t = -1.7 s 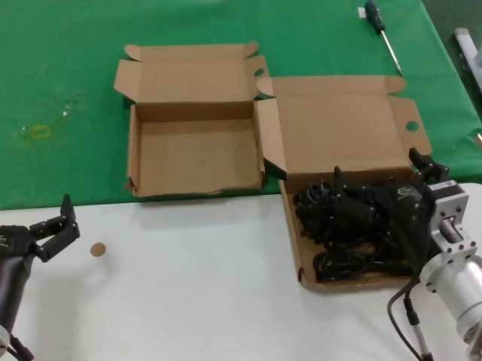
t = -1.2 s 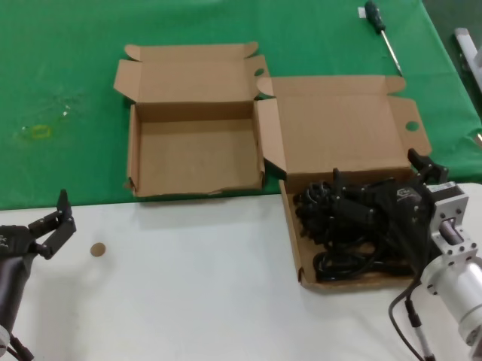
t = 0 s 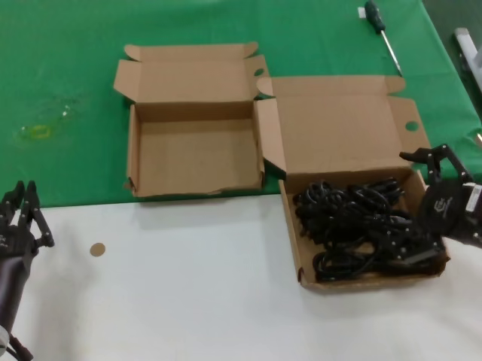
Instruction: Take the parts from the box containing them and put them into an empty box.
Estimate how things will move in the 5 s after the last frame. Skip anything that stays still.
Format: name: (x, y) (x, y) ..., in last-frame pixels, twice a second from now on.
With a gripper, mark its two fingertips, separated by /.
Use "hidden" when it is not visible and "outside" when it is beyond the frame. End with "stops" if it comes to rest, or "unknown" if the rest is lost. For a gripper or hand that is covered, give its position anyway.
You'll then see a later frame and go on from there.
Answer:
black coiled power cable: (357, 208) (357, 208) (357, 208) (357, 208) (360, 203) (338, 176) (294, 143) (218, 126) (192, 120) (187, 126) (189, 139)
robot's right gripper: (374, 231)/(405, 157) (388, 251)/(402, 174) (377, 244)/(389, 179) (372, 235)/(381, 187) (375, 223)/(379, 199) (371, 203)/(372, 192) (301, 159)/(303, 147) (224, 141)/(225, 130) (195, 133)/(195, 122) (201, 136)/(201, 125) (202, 141)/(202, 126)

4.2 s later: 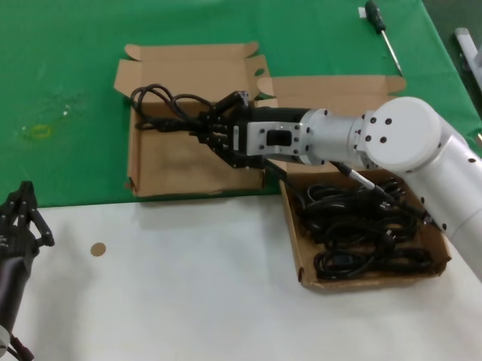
black coiled power cable: (185, 119) (188, 132) (190, 145) (191, 150) stops
robot's left gripper: (26, 187)/(32, 186) (26, 187)/(32, 186) (26, 187)/(32, 186) (26, 187)/(32, 186) (24, 187)/(34, 186) (16, 188)/(41, 187) (1, 193)/(54, 189) outside/(65, 194) outside/(68, 196) stops
robot's right gripper: (197, 133)/(197, 122) (203, 138)/(203, 126) (202, 143)/(201, 122) (207, 141)/(207, 97) (210, 153)/(213, 86) (210, 158)/(232, 85) (224, 156)/(265, 92) (253, 156)/(310, 106) (296, 161)/(363, 128) (338, 170)/(410, 151) (339, 170)/(411, 152)

